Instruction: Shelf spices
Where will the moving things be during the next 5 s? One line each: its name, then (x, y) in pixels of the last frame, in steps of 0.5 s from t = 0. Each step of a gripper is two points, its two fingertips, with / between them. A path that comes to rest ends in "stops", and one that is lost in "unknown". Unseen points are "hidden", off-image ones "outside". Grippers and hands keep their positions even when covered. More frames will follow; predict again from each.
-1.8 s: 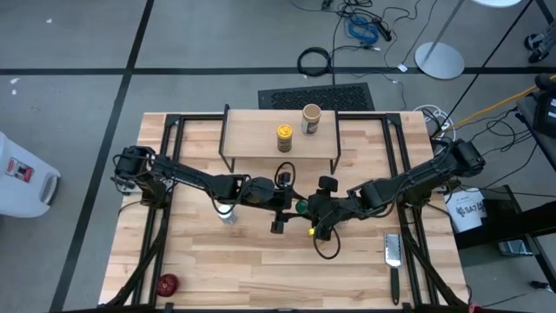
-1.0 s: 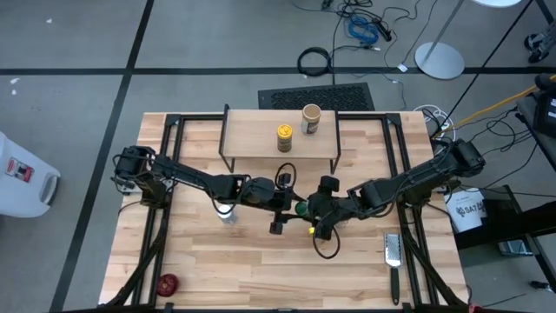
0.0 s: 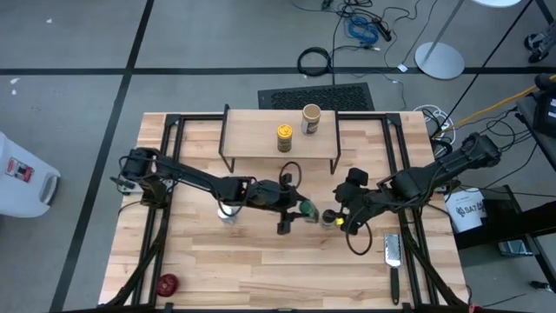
robot's left gripper: (309, 203)/(308, 216) (315, 209)/(315, 222) (313, 209)/(313, 222) (315, 208)/(315, 220) (316, 208)/(316, 223) (316, 208)/(317, 223) (316, 208)/(317, 223) (317, 210)/(319, 221) (316, 209)/(319, 221) (316, 206)/(320, 221) (310, 195)/(314, 212)

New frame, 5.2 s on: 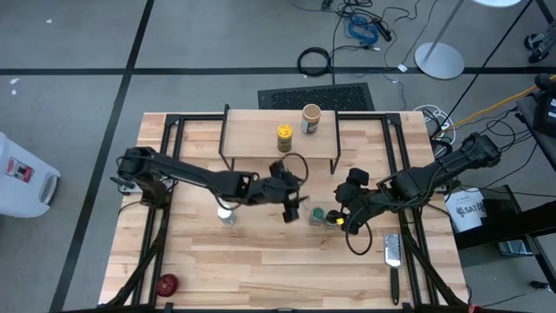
yellow-lidded spice jar: (284, 138) (284, 138) (284, 138) (284, 138) (284, 138) (284, 138) (284, 139) (284, 139) (283, 140) (271, 157) (255, 179)
robot's left gripper: (302, 179)/(307, 195) (286, 136)/(294, 152) (286, 125)/(291, 144) (285, 121)/(287, 139) (284, 122)/(286, 140) (285, 123)/(286, 141) (287, 127)/(288, 144) (287, 128)/(288, 143) (286, 129)/(287, 142) (272, 143)/(271, 157) (253, 166)/(251, 180)

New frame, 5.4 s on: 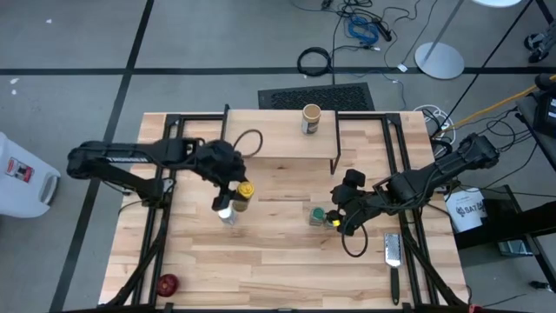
yellow-lidded spice jar: (242, 197) (245, 204) (246, 210) (245, 211) stops
robot's left gripper: (250, 186)/(247, 200) (253, 197)/(252, 211) (251, 200)/(251, 214) (250, 202)/(249, 216) (248, 202)/(248, 216) (247, 203)/(247, 216) (246, 203)/(247, 218) (246, 205)/(245, 220) (248, 204)/(247, 220) (247, 193)/(248, 209) (249, 168)/(253, 186)
robot's right gripper: (327, 213)/(331, 193) (327, 213)/(331, 193) (324, 214)/(328, 194) (324, 214)/(328, 194) (324, 214)/(328, 194) (323, 214)/(327, 194) (323, 214)/(327, 194) (323, 214)/(327, 194) (323, 214)/(327, 194) (319, 205)/(325, 185) (303, 147)/(310, 126)

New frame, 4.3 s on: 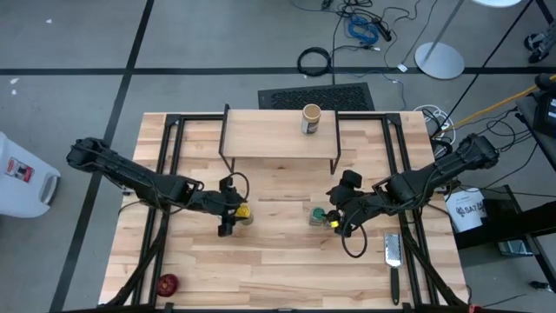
tan-lidded spice canister: (310, 119) (310, 119) (310, 119) (310, 119) (310, 119) (310, 121) (310, 121) (308, 127) (302, 146) (294, 172) (289, 189)
robot's left gripper: (247, 202)/(247, 218) (248, 177)/(251, 195) (249, 165)/(252, 183) (249, 165)/(252, 183) (249, 165)/(252, 183) (249, 165)/(252, 183) (249, 165)/(252, 183) (249, 165)/(252, 183) (249, 165)/(252, 183) (248, 164)/(252, 181) (241, 159)/(246, 176)
robot's right gripper: (323, 214)/(327, 194) (307, 174)/(315, 154) (309, 124)/(314, 103) (306, 120)/(311, 101) (306, 125)/(309, 106) (307, 125)/(310, 110) (307, 124)/(310, 112) (306, 125)/(310, 114) (299, 147)/(300, 134) (291, 180)/(291, 166) (286, 193)/(289, 178)

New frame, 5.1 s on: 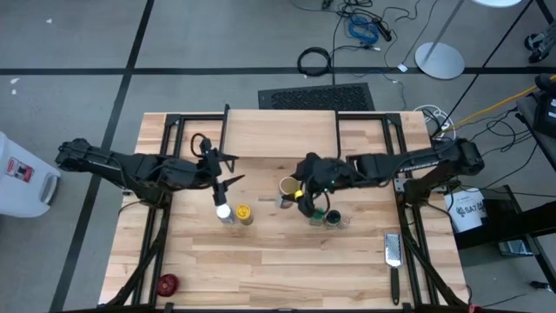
tan-lidded spice canister: (288, 192) (277, 206) (269, 213) stops
robot's right gripper: (284, 195)/(287, 180) (272, 209)/(277, 194) (263, 217)/(268, 203) (262, 216)/(266, 201) (261, 217)/(265, 203) (260, 217)/(265, 203) (259, 218)/(264, 201) (259, 220)/(262, 203) (261, 223)/(262, 205) (266, 221)/(267, 201) (267, 221)/(268, 200)

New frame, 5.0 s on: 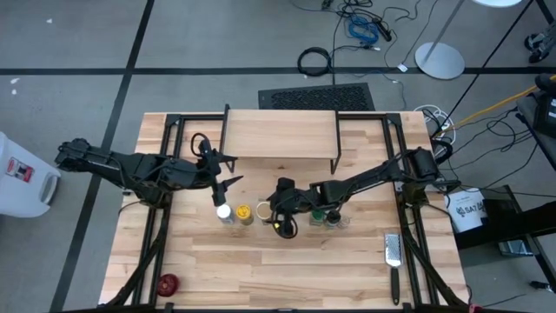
robot's left gripper: (238, 159)/(243, 176) (238, 159)/(243, 176) (238, 159)/(243, 176) (238, 159)/(243, 176) (238, 159)/(243, 176) (238, 159)/(243, 176) (239, 160)/(244, 177) (240, 167)/(244, 184) (240, 184)/(241, 202) (242, 203)/(242, 221) (243, 201)/(244, 220)
robot's right gripper: (267, 221)/(268, 200) (265, 218)/(267, 202) (260, 220)/(263, 205) (261, 221)/(263, 206) (260, 225)/(262, 207) (260, 224)/(262, 205) (274, 214)/(277, 194) (297, 213)/(301, 191) (321, 235)/(323, 213) (332, 230)/(335, 208) (341, 227)/(346, 205)

